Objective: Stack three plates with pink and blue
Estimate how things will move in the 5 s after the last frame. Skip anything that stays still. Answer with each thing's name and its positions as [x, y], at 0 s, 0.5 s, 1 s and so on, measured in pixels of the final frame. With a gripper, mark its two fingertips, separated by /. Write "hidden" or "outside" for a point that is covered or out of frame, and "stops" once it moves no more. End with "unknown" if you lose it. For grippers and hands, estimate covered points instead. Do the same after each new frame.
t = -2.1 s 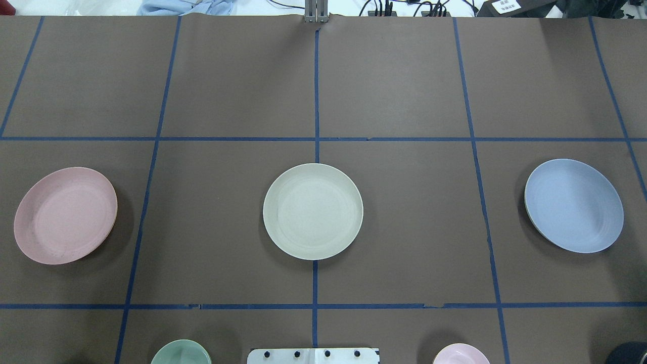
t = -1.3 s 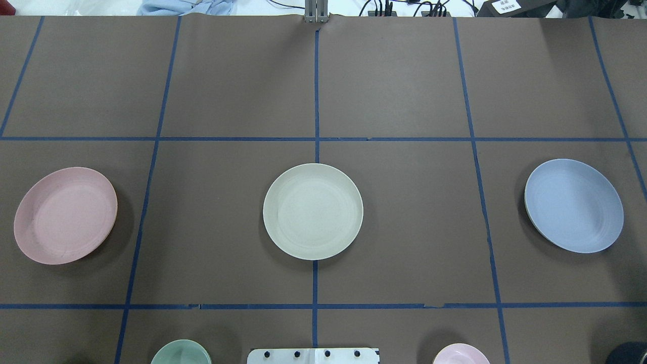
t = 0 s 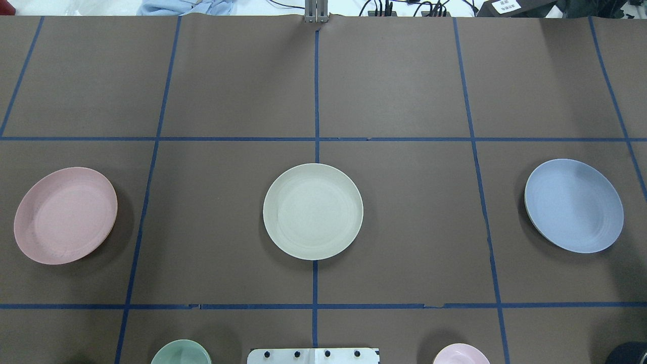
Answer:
pink plate: [66, 215] [66, 215] [66, 215] [66, 215] [66, 215] [66, 215] [66, 215] [69, 217] [88, 211] [114, 202] [168, 178]
robot's left gripper: outside outside outside outside/[7, 197] [3, 183]/[29, 196] [20, 187]/[44, 200] [27, 190]/[46, 201] [35, 196]/[43, 200] [45, 196]/[47, 197] [71, 187]/[73, 187] [122, 169]/[123, 169]

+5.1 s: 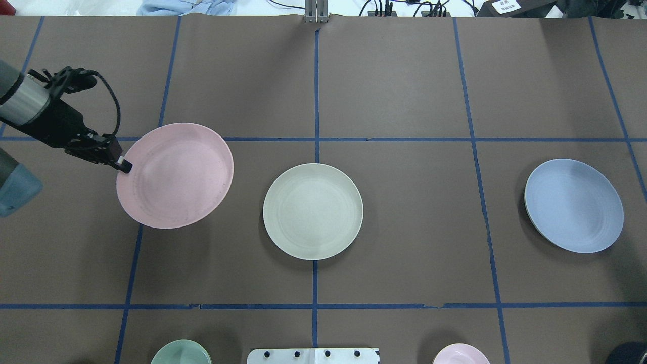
pink plate: [175, 175] [255, 189] [297, 208] [305, 209] [311, 208] stops
robot's left gripper: [131, 170]/[132, 170] [207, 189]/[209, 189] [244, 205]/[246, 205] [257, 207]/[258, 207] [261, 203]/[263, 203] [265, 201]/[267, 201] [268, 206]/[269, 206] [257, 205]/[277, 204] [242, 177]/[264, 175] [209, 159]/[229, 158] [203, 157]/[223, 156]
robot's right gripper: outside outside outside outside outside outside outside outside outside [625, 180]/outside [608, 178]/[637, 177]

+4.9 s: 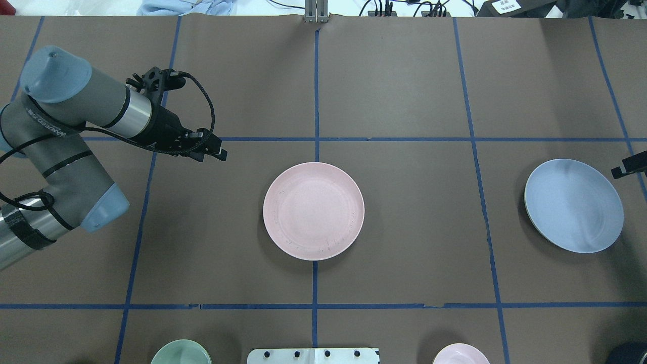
blue plate: [574, 205] [574, 205] [574, 205] [574, 205] [576, 205] [576, 204] [552, 192] [500, 158] [441, 145] [382, 158] [324, 185]
robot's left gripper: [203, 157]/[223, 156] [203, 156]/[224, 155] [203, 155]/[224, 155] [202, 156]/[223, 155] [200, 158]/[221, 157] [200, 157]/[221, 156] [199, 157]/[221, 156] [199, 156]/[220, 156] [194, 155]/[215, 154] [180, 146]/[202, 146] [177, 146]/[198, 146]
robot's right gripper: [610, 177]/[640, 176] [603, 186]/[629, 186] [598, 195]/[624, 195] [598, 202]/[622, 203] [606, 205]/[610, 206] [605, 205]/[608, 205] [594, 192]/[596, 192] [548, 165]/[550, 166] [446, 157]/[448, 158] [377, 176]/[379, 177] [362, 198]/[364, 199]

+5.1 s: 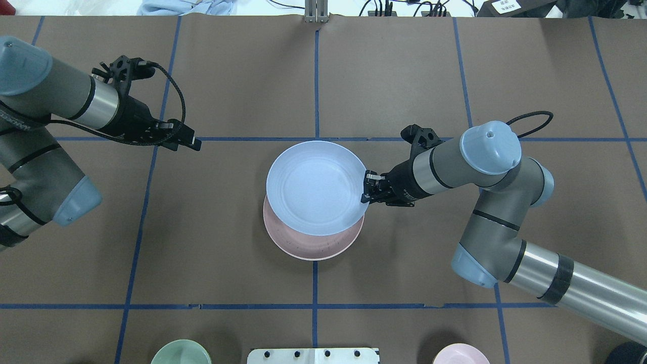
blue plate: [317, 188] [312, 201] [311, 208] stops
robot's left gripper: [177, 146]/[198, 146] [177, 146]/[198, 146] [176, 146]/[197, 146] [175, 147]/[197, 147] [175, 147]/[197, 147] [172, 146]/[193, 146] [137, 135]/[158, 139] [62, 124]/[82, 133] outside/[3, 121] outside outside
robot's right gripper: [362, 199]/[364, 200] [357, 211]/[359, 211] [356, 218]/[357, 219] [357, 213]/[359, 214] [351, 213]/[362, 217] [352, 198]/[384, 212] [402, 183]/[434, 196] [496, 180]/[527, 185] [584, 184]/[616, 183] [612, 186]/[644, 185] [644, 175]/outside

